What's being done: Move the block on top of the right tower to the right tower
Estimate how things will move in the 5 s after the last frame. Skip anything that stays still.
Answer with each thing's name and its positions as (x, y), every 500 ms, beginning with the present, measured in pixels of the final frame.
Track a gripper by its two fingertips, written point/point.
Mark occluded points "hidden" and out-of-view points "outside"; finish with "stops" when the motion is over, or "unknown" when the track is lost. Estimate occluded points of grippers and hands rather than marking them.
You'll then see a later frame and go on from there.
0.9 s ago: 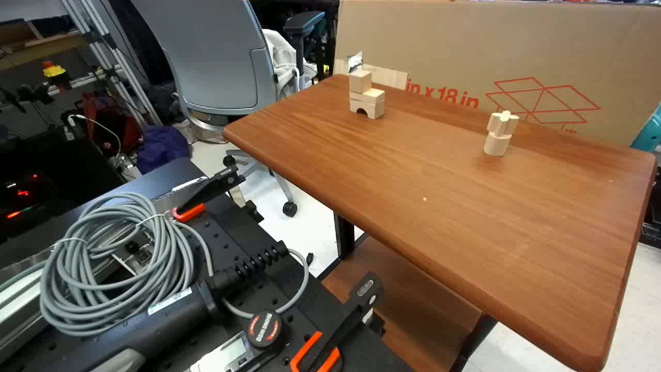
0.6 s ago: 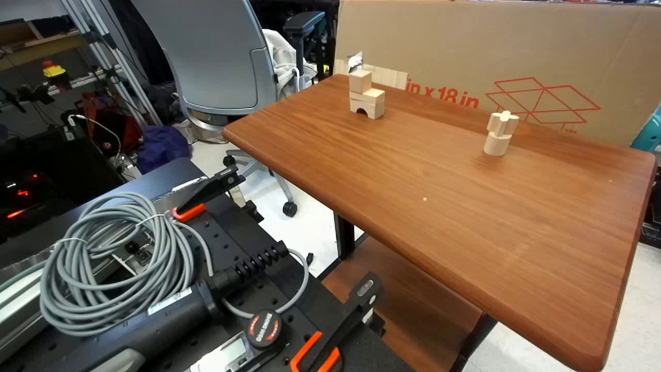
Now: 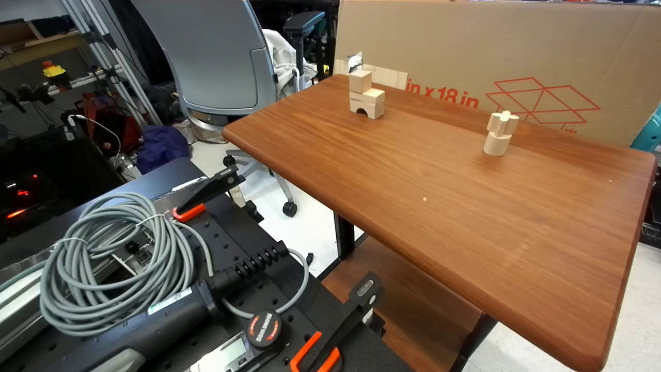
wooden cube block: (360, 82) (360, 82) (360, 82) (360, 82) (360, 82) (360, 82) (360, 82) (361, 82) (360, 75) (364, 55) (397, 38)
gripper: outside outside outside outside (360, 4)/outside (381, 52)/(340, 43) (381, 65)/(342, 59) (384, 84)/(349, 79) (368, 89)/(354, 87) (368, 66)/(353, 65) (405, 44)/(387, 41)

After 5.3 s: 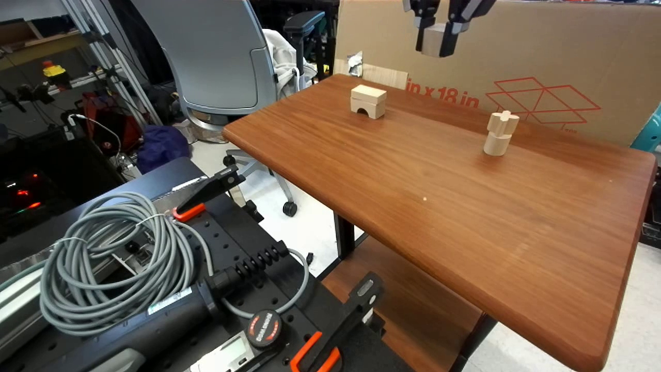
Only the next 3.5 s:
wooden cube block: (435, 40) (479, 54) (523, 68) (515, 84) (505, 92) (504, 99) (503, 105) (503, 105)
gripper: (445, 58)/(425, 53) (484, 74)/(461, 68) (533, 90)/(508, 81) (520, 105)/(498, 96) (510, 110)/(490, 101) (510, 116)/(489, 107) (512, 127)/(477, 111) (514, 92)/(460, 71)

